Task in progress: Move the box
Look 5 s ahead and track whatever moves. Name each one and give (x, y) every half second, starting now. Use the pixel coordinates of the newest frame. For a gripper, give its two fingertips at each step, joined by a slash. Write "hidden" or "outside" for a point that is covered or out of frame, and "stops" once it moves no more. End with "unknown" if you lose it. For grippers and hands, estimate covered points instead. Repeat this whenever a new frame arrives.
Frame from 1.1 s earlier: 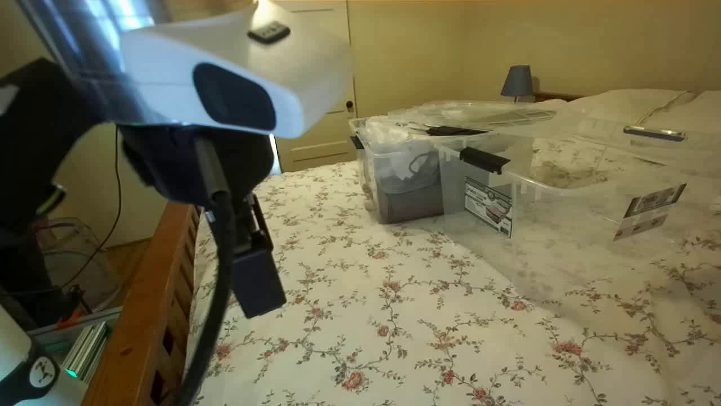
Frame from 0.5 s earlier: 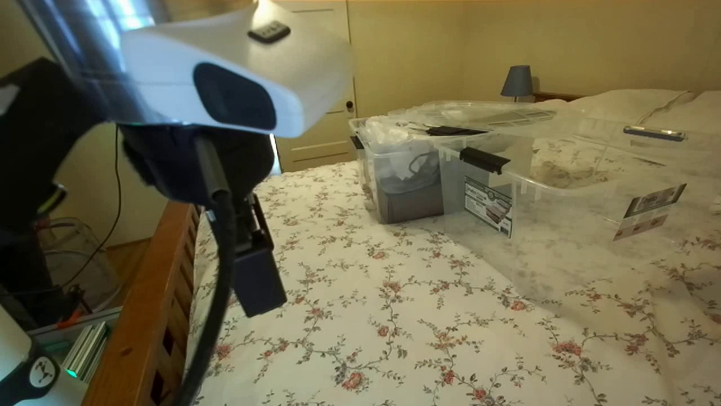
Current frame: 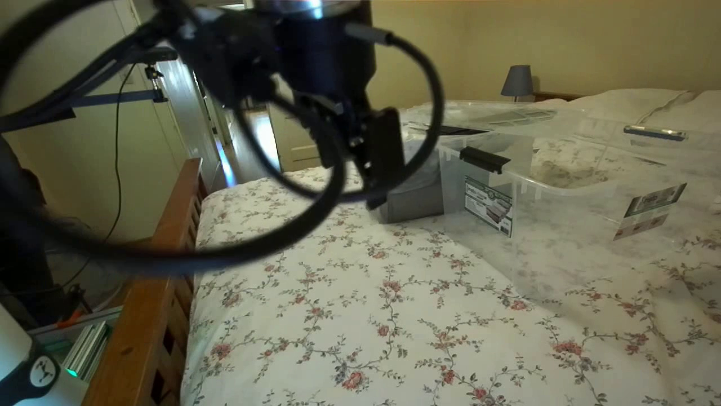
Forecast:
gripper: (373, 210)/(331, 172) (458, 154)/(400, 142) (481, 139)/(422, 134) (495, 133)/(435, 132) (513, 130)/(461, 141) (514, 162)/(468, 170) (536, 166)/(491, 180) (540, 178)/(502, 194) (530, 197)/(512, 205) (521, 197)/(516, 199) (519, 205)/(514, 207)

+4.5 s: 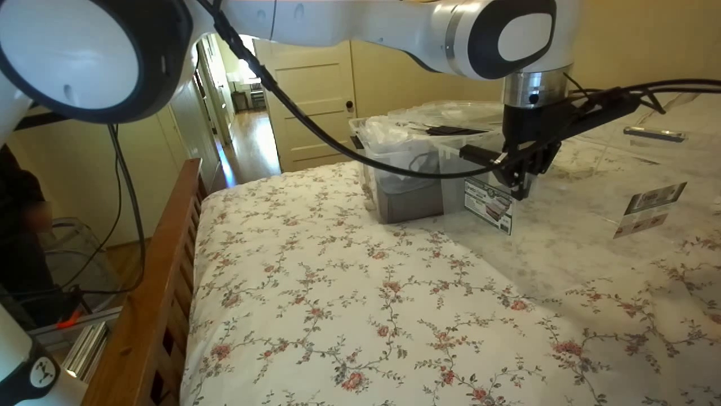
empty clear plastic box: (578, 202) (571, 207) (564, 212) (557, 218) (553, 226) (549, 233) (533, 246) (519, 254) (510, 258) (483, 267) (461, 284)
gripper: (522, 197)/(517, 199) (519, 203)/(514, 205) (506, 213)/(500, 215) (488, 214)/(482, 216) (486, 220)/(480, 222) (468, 239)/(461, 240) (417, 236)/(410, 237) (382, 237)/(375, 238) (371, 245)/(364, 246) (320, 277)/(312, 279) (285, 294)/(275, 296)

